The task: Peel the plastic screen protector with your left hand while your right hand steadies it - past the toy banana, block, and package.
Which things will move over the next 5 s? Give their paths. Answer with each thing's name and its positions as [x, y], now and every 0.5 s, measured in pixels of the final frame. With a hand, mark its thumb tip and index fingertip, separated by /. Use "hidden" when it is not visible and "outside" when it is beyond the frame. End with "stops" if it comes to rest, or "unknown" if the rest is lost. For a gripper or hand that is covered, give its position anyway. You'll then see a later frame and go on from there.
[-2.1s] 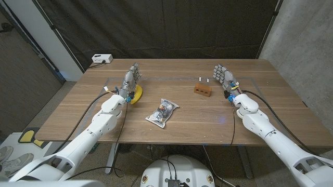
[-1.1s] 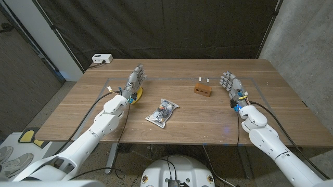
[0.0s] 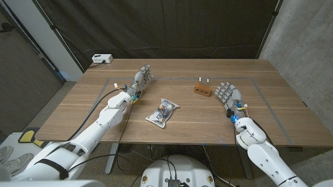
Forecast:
clear plastic screen protector with white tabs: [203, 87] [203, 87] [203, 87] [203, 87] [203, 87] [203, 87] [202, 86] [201, 85] [199, 83] [195, 74] [193, 68]
left robot hand: [153, 76]/[148, 64] [154, 76]/[149, 64] [155, 75]/[149, 63] [155, 75]/[150, 63] [155, 75]/[151, 63] [156, 76]/[151, 63] [155, 76]/[150, 64] [155, 77]/[150, 65] [154, 77]/[149, 65] [157, 75]/[153, 63] [162, 71]/[160, 59]
right robot hand: [227, 82]/[222, 83] [224, 86]/[218, 89] [221, 90]/[213, 94] [217, 88]/[207, 95] [214, 87]/[205, 95] [211, 88]/[203, 96] [207, 87]/[201, 94] [202, 86]/[199, 90] [197, 84]/[198, 86] [193, 78]/[195, 79] [190, 75]/[193, 75]

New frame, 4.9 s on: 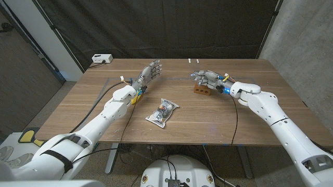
clear plastic screen protector with white tabs: [194, 69] [192, 66] [190, 64] [187, 66] [184, 67] stops
left robot hand: [161, 72]/[159, 60] [165, 67]/[164, 56] [167, 62]/[168, 51] [167, 58]/[171, 48] [169, 55]/[175, 48] [173, 54]/[179, 48] [176, 53]/[181, 49] [179, 52]/[182, 49] [179, 51]/[181, 50] [180, 51]/[182, 50] [182, 53]/[185, 54]
right robot hand: [191, 75]/[193, 75] [189, 74]/[191, 73] [187, 74]/[189, 73] [184, 77]/[187, 75] [183, 77]/[186, 74] stops

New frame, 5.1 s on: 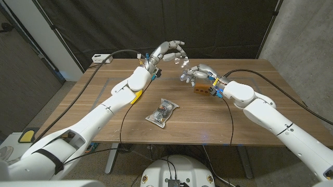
clear plastic screen protector with white tabs: [183, 67] [185, 63] [187, 62] [188, 61] [189, 61] [190, 60] stops
left robot hand: [183, 54]/[186, 55] [184, 56]/[185, 54] [191, 56]/[193, 54] [197, 59]/[199, 57] [199, 60]/[201, 58] [197, 58]/[200, 55] [195, 53]/[196, 49] [193, 47]/[190, 40] [192, 48]/[192, 44] [191, 47]/[192, 44] [192, 45]/[193, 43]
right robot hand: [182, 77]/[184, 73] [184, 71]/[187, 68] stops

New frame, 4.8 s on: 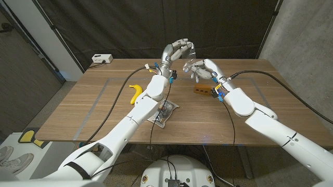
clear plastic screen protector with white tabs: [189, 58] [190, 57] [192, 57] [192, 56] [193, 56] [194, 56] [195, 55] [197, 55] [200, 55] [202, 55] [203, 56]
left robot hand: [190, 45]/[192, 44] [193, 44]/[195, 43] [197, 45]/[198, 44] [196, 44]/[198, 43] [197, 44]/[199, 43] [198, 45]/[200, 43] [200, 45]/[201, 43] [203, 47]/[204, 46] [207, 50]/[209, 48] [211, 53]/[213, 51] [214, 56]/[216, 55]
right robot hand: [185, 70]/[188, 66] [186, 70]/[189, 66] [187, 69]/[190, 64] [188, 68]/[190, 63] [188, 68]/[191, 63] [189, 68]/[192, 63] [190, 68]/[193, 63] [193, 68]/[195, 62] [195, 68]/[198, 63] stops

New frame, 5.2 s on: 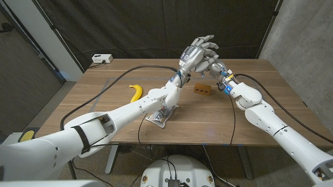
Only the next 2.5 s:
clear plastic screen protector with white tabs: [203, 56] [204, 56] [205, 57] [205, 56] [202, 52] [199, 50]
left robot hand: [215, 58]/[217, 56] [217, 59]/[217, 57] [219, 62]/[220, 60] [219, 62]/[220, 60] [222, 68]/[225, 54] [221, 75]/[225, 47]

